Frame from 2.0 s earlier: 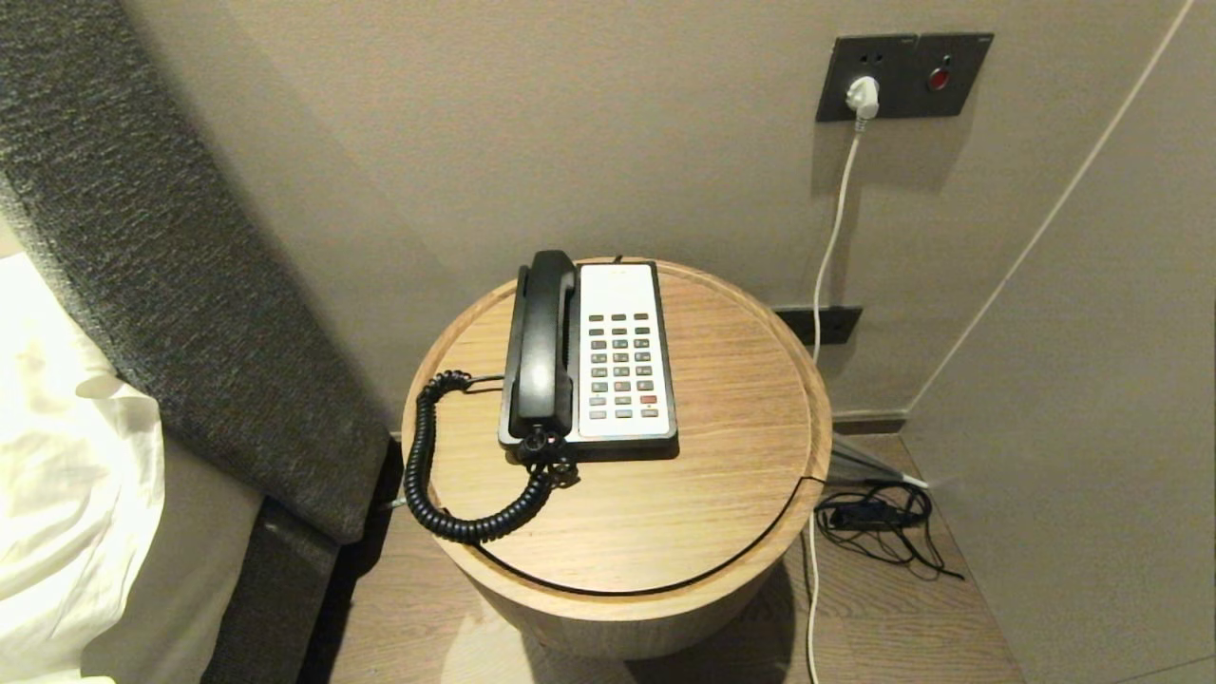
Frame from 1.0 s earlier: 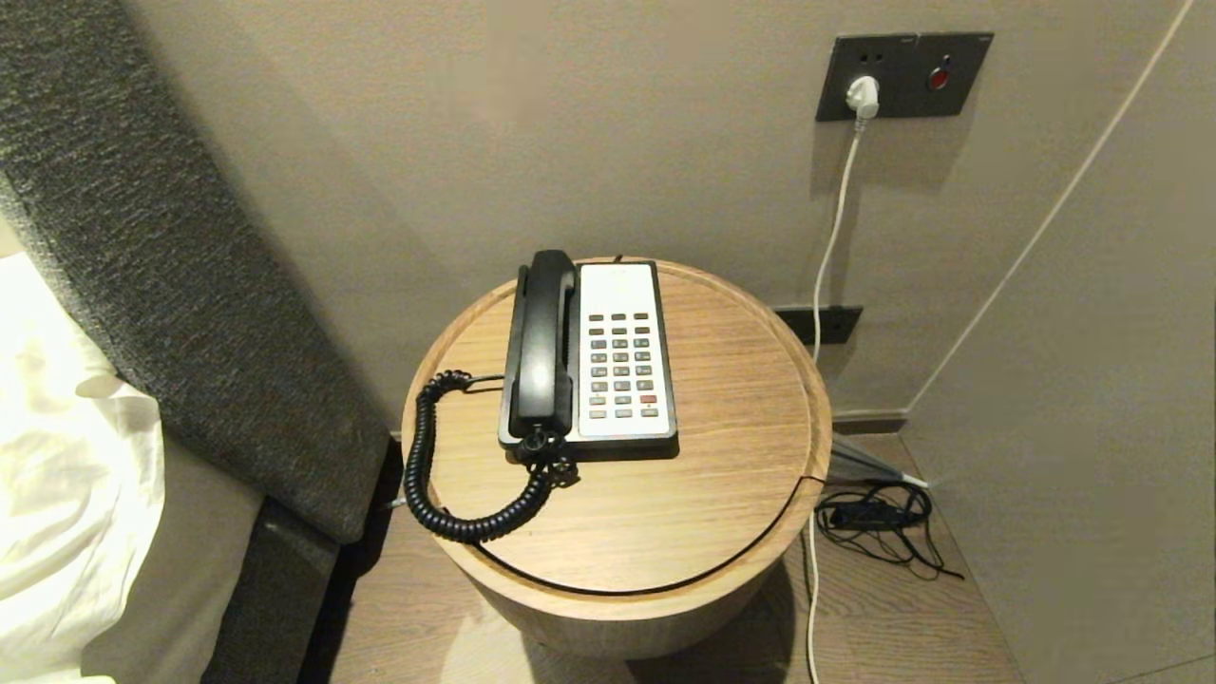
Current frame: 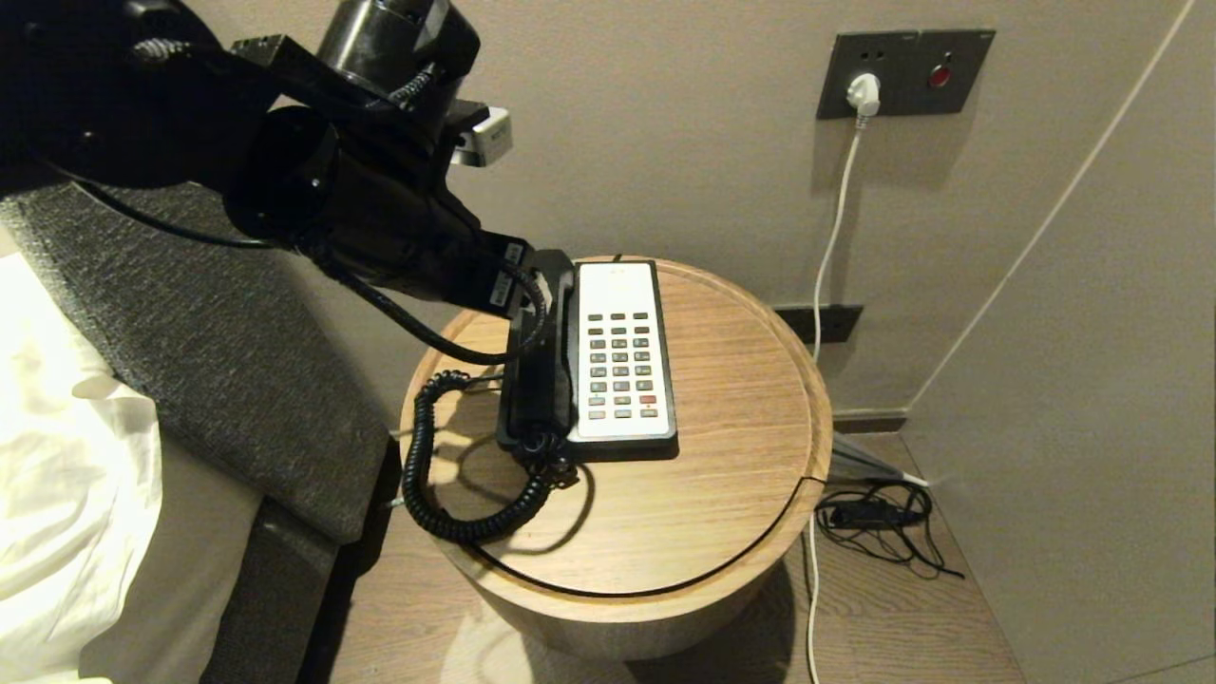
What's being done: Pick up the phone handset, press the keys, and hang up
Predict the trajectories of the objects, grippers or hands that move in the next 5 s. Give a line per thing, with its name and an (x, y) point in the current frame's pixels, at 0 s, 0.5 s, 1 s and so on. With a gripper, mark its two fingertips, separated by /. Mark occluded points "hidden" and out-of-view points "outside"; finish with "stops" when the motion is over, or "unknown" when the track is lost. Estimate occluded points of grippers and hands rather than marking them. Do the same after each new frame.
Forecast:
black phone handset: (543, 344) (543, 344) (543, 344) (543, 344) (543, 344) (543, 344) (543, 344) (543, 344) (529, 324) (412, 290) (137, 277)
robot's left gripper: (465, 286)/(549, 306) (476, 292)/(570, 320) (471, 297)/(576, 314) (480, 320)/(593, 326) (485, 330)/(593, 331) (482, 325)/(587, 323) (492, 327)/(587, 325) (523, 328)/(561, 327) (519, 316)/(558, 315) (429, 248)/(481, 242) (169, 251)/(230, 242)

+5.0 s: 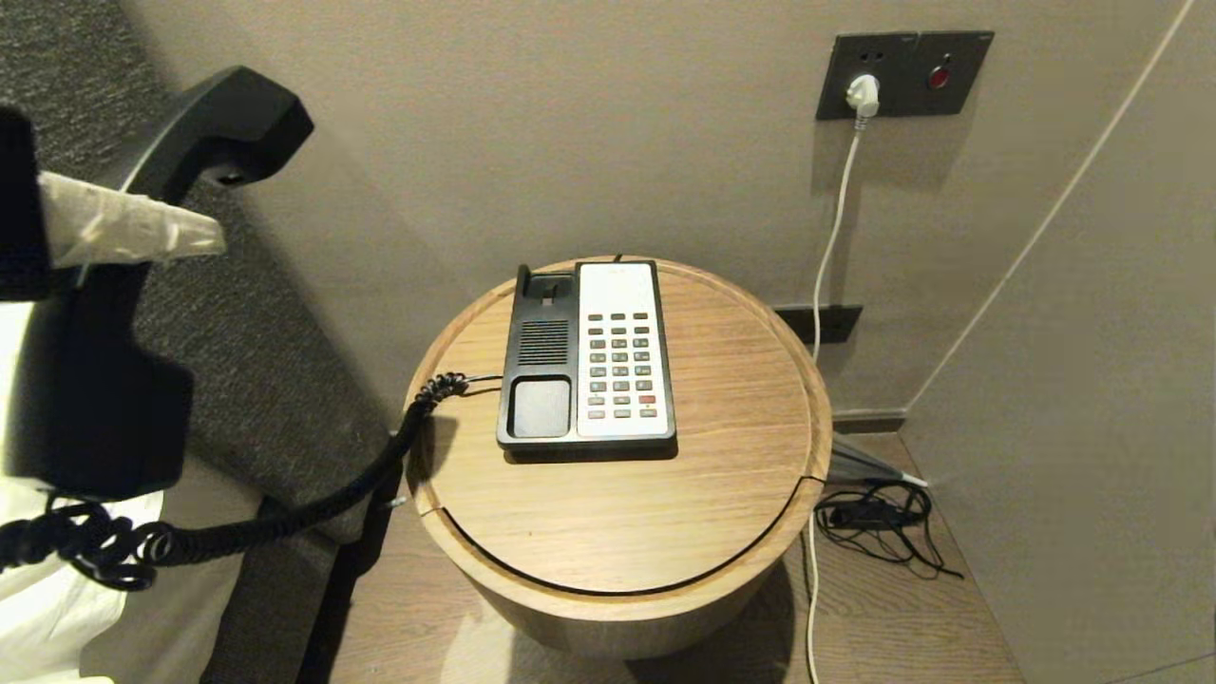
black phone handset: (137, 277) (78, 305) (101, 313) (101, 323) (105, 336) (108, 344) (107, 348) (106, 354) (109, 362) stops
robot's left gripper: (169, 251)/(230, 242) (96, 280)/(150, 266) (126, 284)/(180, 267) (125, 294)/(181, 277) (131, 312)/(187, 297) (132, 317)/(188, 302) (129, 319)/(185, 303) (131, 323)/(186, 307) (134, 331)/(190, 316) stops
robot's right gripper: outside (1179, 281)/(1181, 282) (795, 255)/(797, 255) (656, 314)/(659, 315) (631, 350)/(633, 351) (627, 349)/(629, 349) (637, 364)/(639, 364) (641, 360)/(644, 360) (631, 376)/(633, 376) (635, 391)/(637, 391) (632, 394)/(635, 394)

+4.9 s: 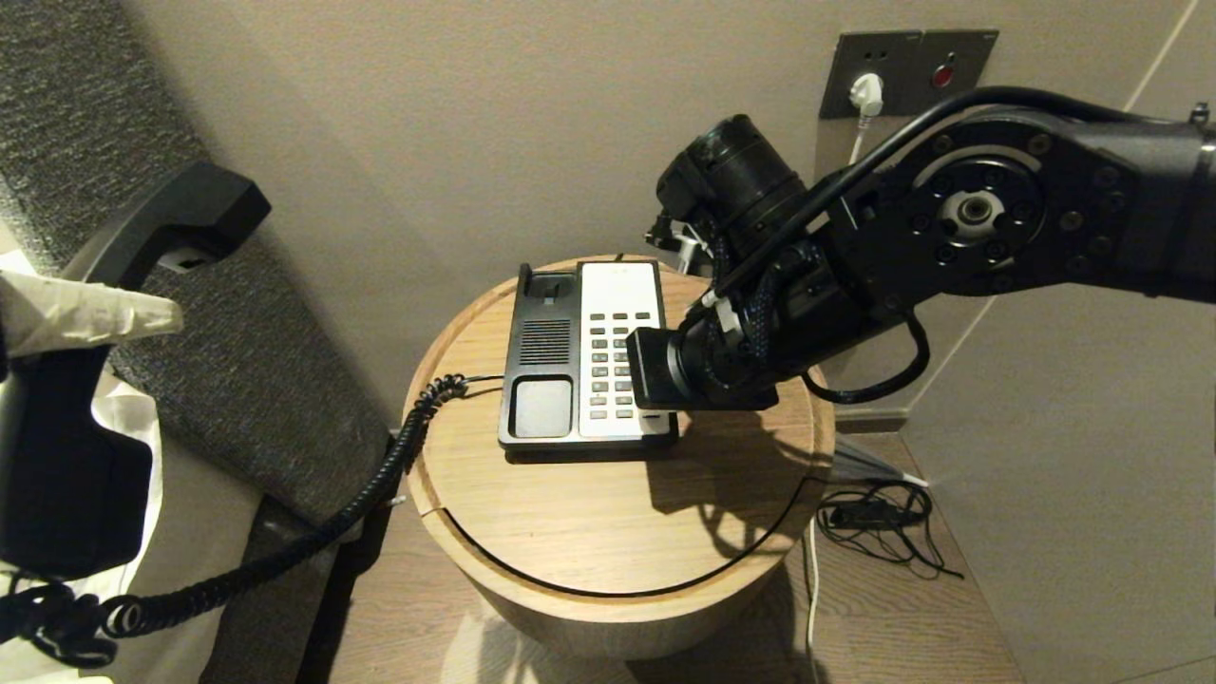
black phone handset: (110, 367) (116, 372) (116, 377) (118, 382) (168, 387) (339, 294) (445, 332) (487, 332) (523, 332) (540, 335) (545, 341)
robot's left gripper: (132, 335)/(187, 320) (135, 340)/(191, 326) (137, 345)/(193, 331) (139, 349)/(194, 335) (181, 365)/(235, 353) (333, 272)/(382, 267) (440, 314)/(486, 314) (475, 321)/(518, 322) (507, 312)/(548, 313) (521, 313)/(561, 314) (527, 310)/(566, 311)
robot's right gripper: (633, 394)/(635, 394) (638, 391)/(641, 391) (645, 397)/(647, 397) (655, 370)/(658, 370) (800, 266)/(803, 267) (1180, 302)/(1182, 304) outside outside outside outside outside

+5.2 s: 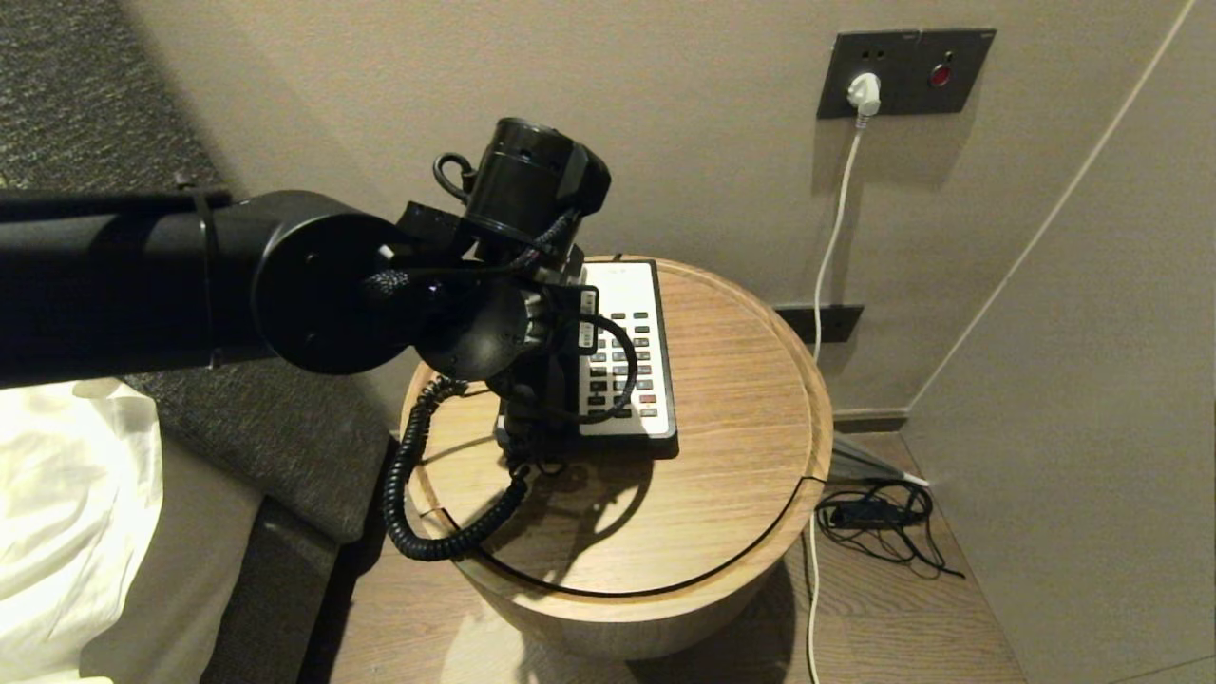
robot's left gripper: (530, 317)/(568, 318) (526, 325)/(564, 326) (519, 331)/(557, 332) (510, 333)/(568, 335) (490, 312)/(576, 312) (454, 316)/(459, 316) (293, 295)/(298, 294) (226, 320)/(232, 319) (214, 345)/(219, 343) (218, 355)/(224, 354) (220, 358)/(225, 357)
robot's right gripper: outside outside outside outside outside outside (1108, 351)/(1109, 352) (750, 320)/(752, 320) (668, 369)/(671, 369) (666, 391)/(669, 391) (654, 402)/(656, 402)

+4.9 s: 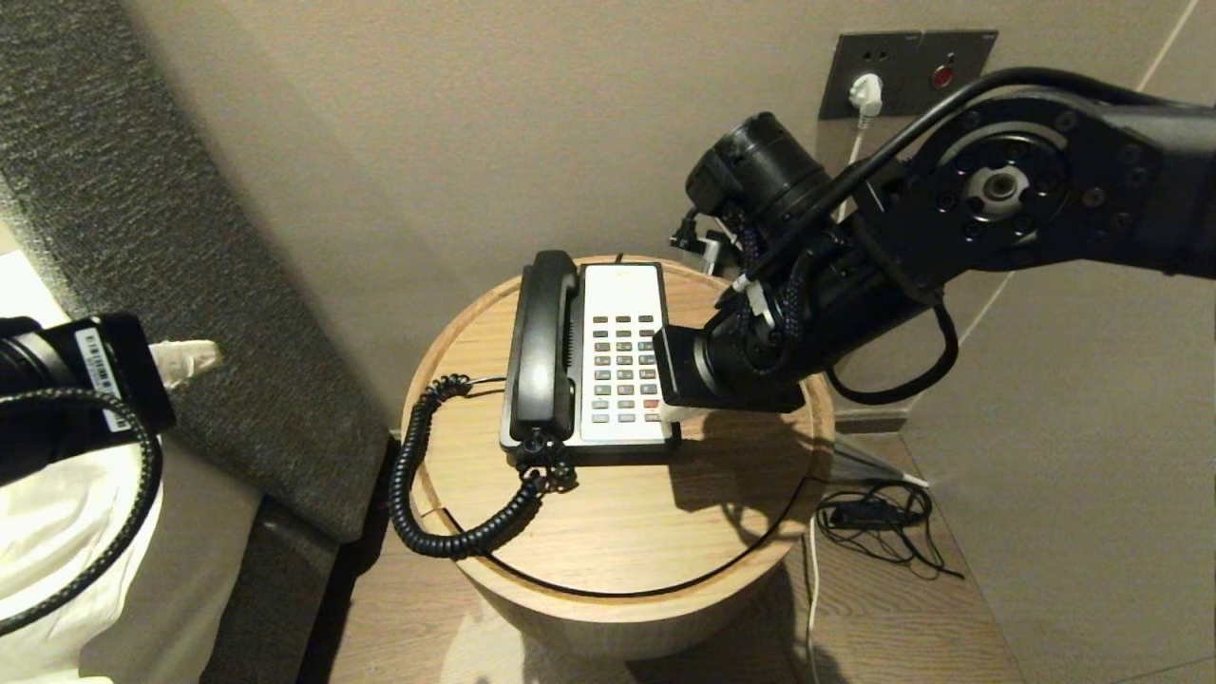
robot's left gripper: (220, 359)/(225, 357) (223, 360)/(229, 359) (227, 364)/(232, 363) (229, 367)/(234, 366) (230, 370)/(235, 369) (228, 376)/(233, 375) (93, 506)/(99, 504) outside outside outside outside
robot's right gripper: (654, 401)/(656, 401) (649, 398)/(651, 398) (642, 391)/(644, 391) (640, 399)/(643, 399) (643, 403)/(645, 403) (733, 330)/(735, 330) (1131, 322)/(1134, 324) outside outside outside outside

